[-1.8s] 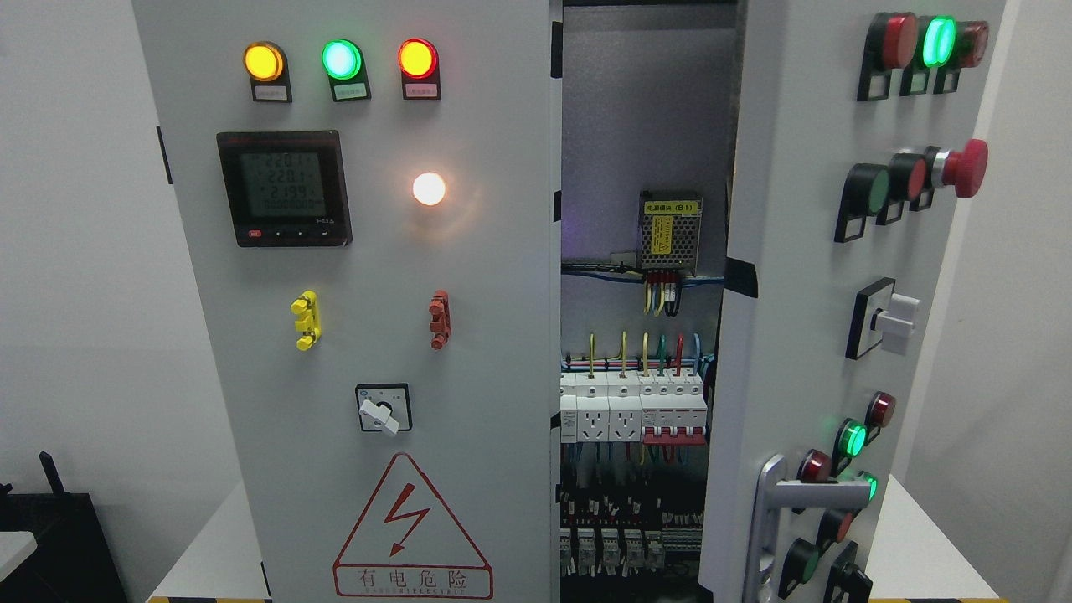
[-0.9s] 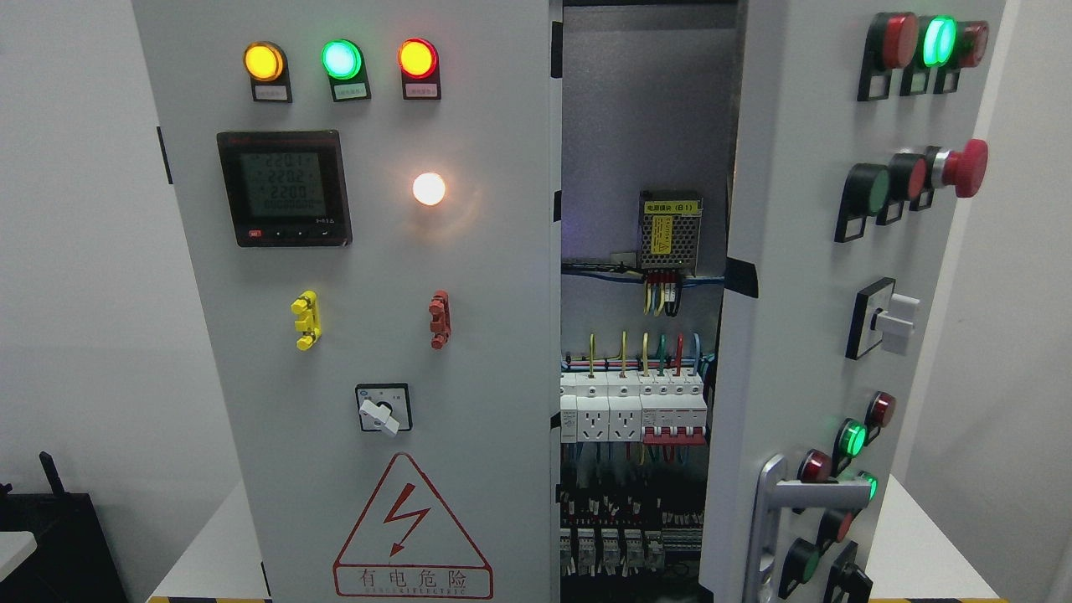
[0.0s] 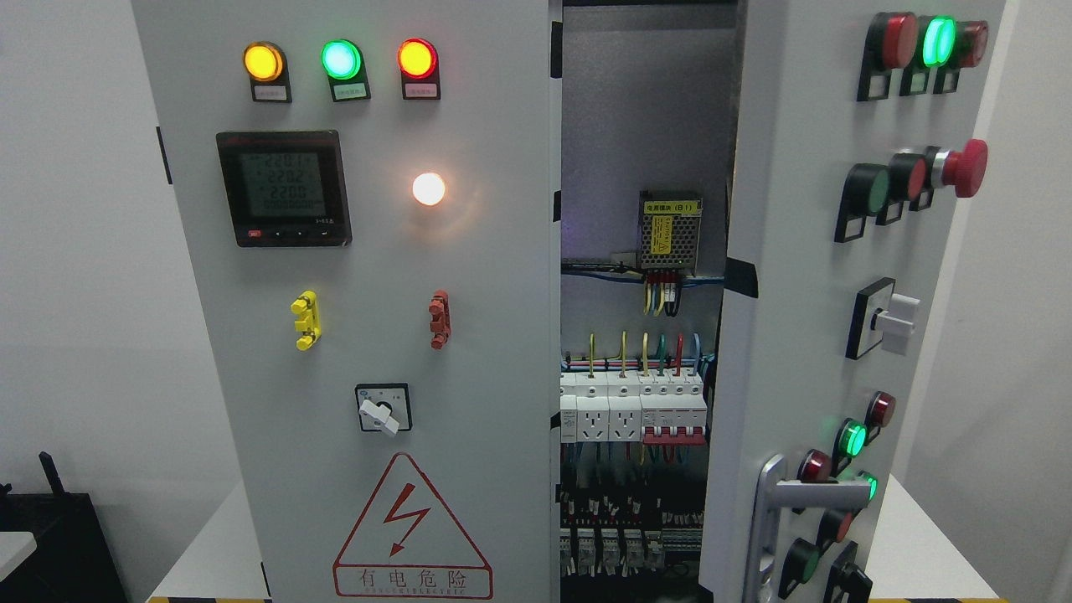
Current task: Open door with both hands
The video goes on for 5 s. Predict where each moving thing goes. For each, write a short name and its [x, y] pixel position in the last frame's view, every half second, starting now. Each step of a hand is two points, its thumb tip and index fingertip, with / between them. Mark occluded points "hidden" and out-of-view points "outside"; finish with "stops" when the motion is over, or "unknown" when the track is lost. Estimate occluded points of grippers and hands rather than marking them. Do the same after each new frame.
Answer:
left robot hand: outside outside outside outside outside outside [0, 476]/[204, 486] [3, 436]/[216, 460] [6, 395]/[228, 433] [3, 368]/[229, 414] [27, 353]/[248, 405]

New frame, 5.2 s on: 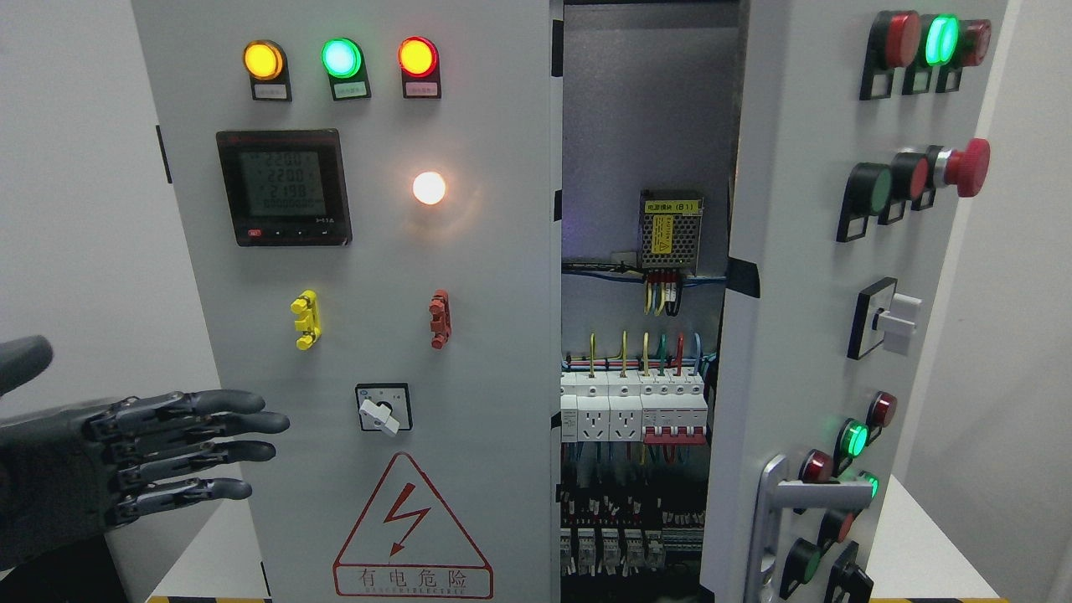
grey cabinet door with push buttons and handle: [842, 301] [842, 301] [842, 301] [842, 301] [842, 301] [842, 301] [842, 301] [868, 301] [905, 301] [956, 304] [977, 308]
left robot hand: [47, 348]/[263, 402] [184, 357]/[352, 414] [304, 332]/[445, 397] [393, 300]/[534, 360] [477, 272]/[622, 335] [560, 255]/[706, 322] [627, 253]/[767, 320] [684, 257]/[821, 323] [739, 243]/[877, 319] [806, 233]/[962, 325] [884, 238]/[1009, 333]

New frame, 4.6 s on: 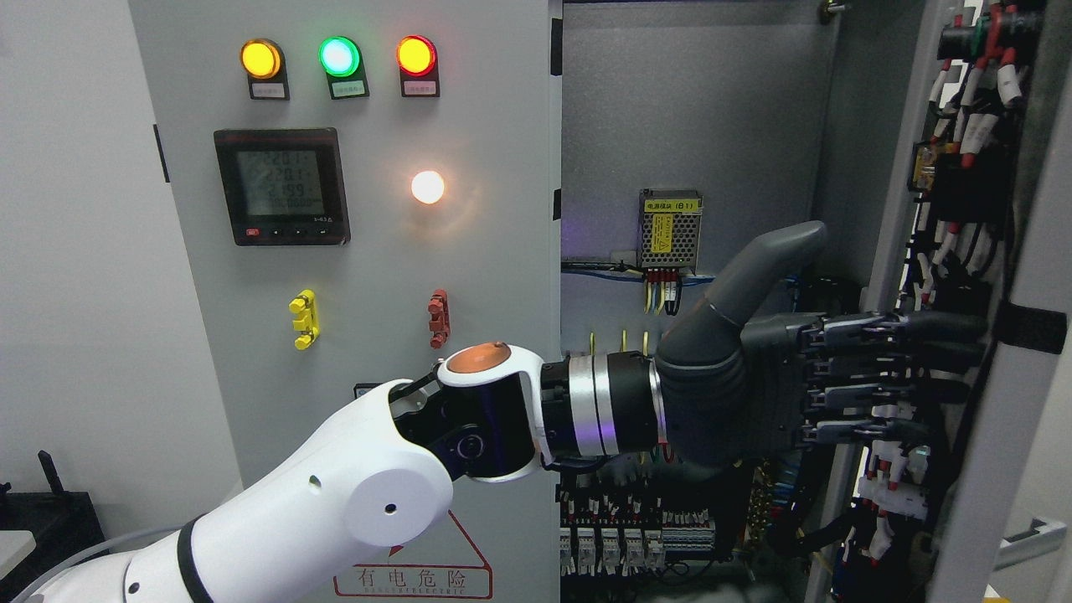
grey cabinet door with push buttons and handle: [968, 305] [980, 309] [991, 313] [1000, 316] stops
left robot hand: [821, 231]/[982, 327] [902, 240]/[1016, 335] [983, 249]/[1051, 343] [1043, 267]/[1070, 359] [1070, 298]/[1070, 385] [1070, 300]/[1070, 389] [1070, 305]/[1070, 394] [1070, 310]/[1070, 399] [898, 356]/[994, 452] [673, 486]/[760, 558] outside

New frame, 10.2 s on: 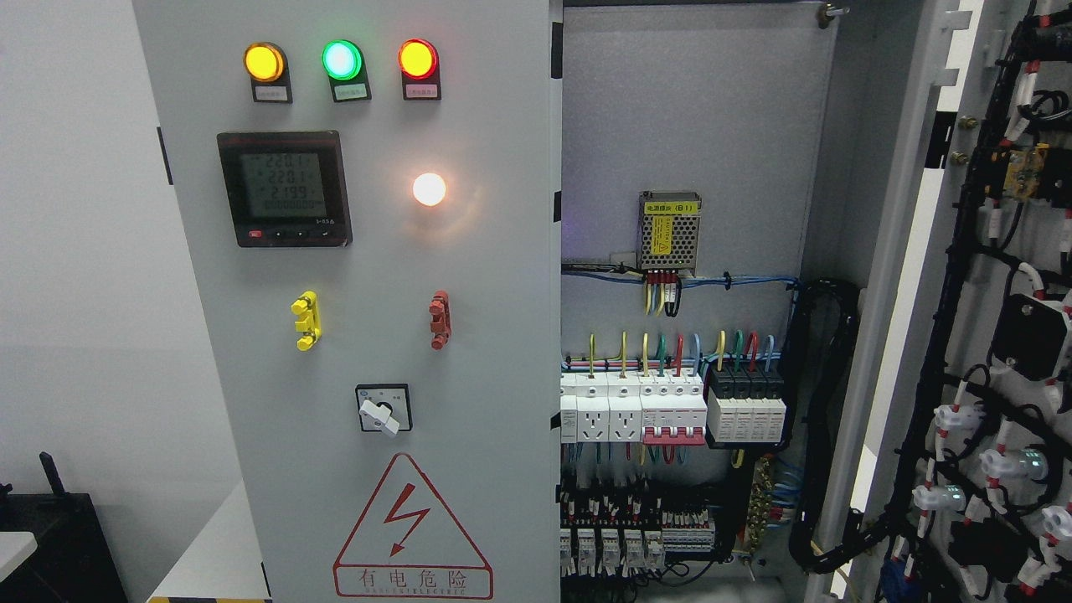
right robot hand: outside outside outside outside outside outside [657, 601]/[613, 578] [650, 599]/[608, 546] [647, 570]/[609, 515] [645, 541]/[609, 498] [639, 515]/[604, 483]

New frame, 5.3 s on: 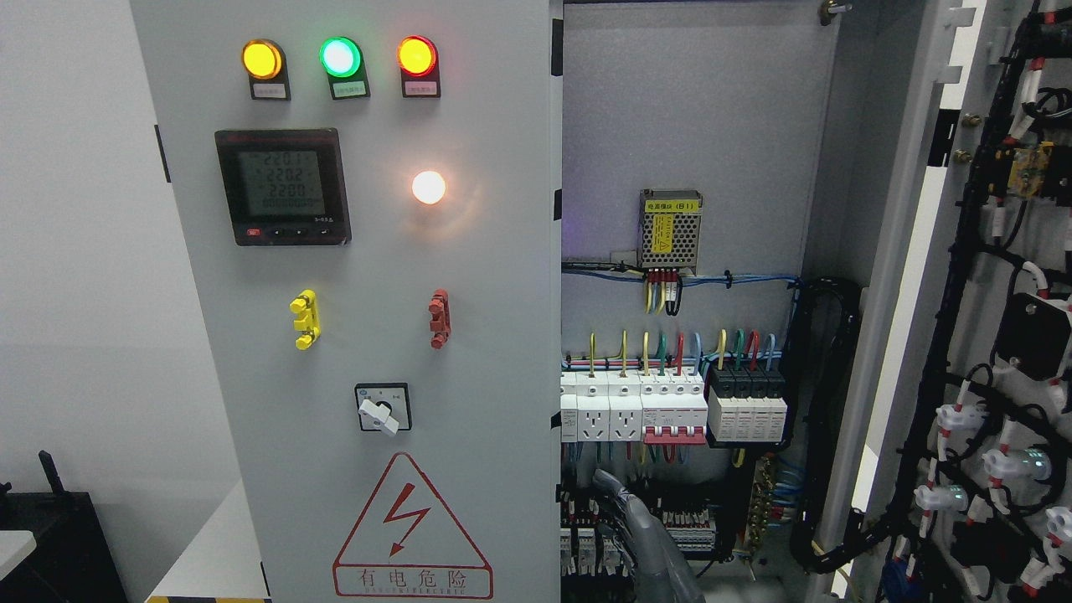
right robot hand: [633, 499]/[596, 474] [630, 492]/[594, 468] [626, 489]/[587, 467] [623, 481]/[580, 461] [621, 474]/[577, 455] [620, 469]/[575, 452] [619, 464]/[572, 450] [616, 461]/[566, 448] [611, 454]/[559, 446] [606, 450]/[555, 446] [603, 447]/[551, 447]

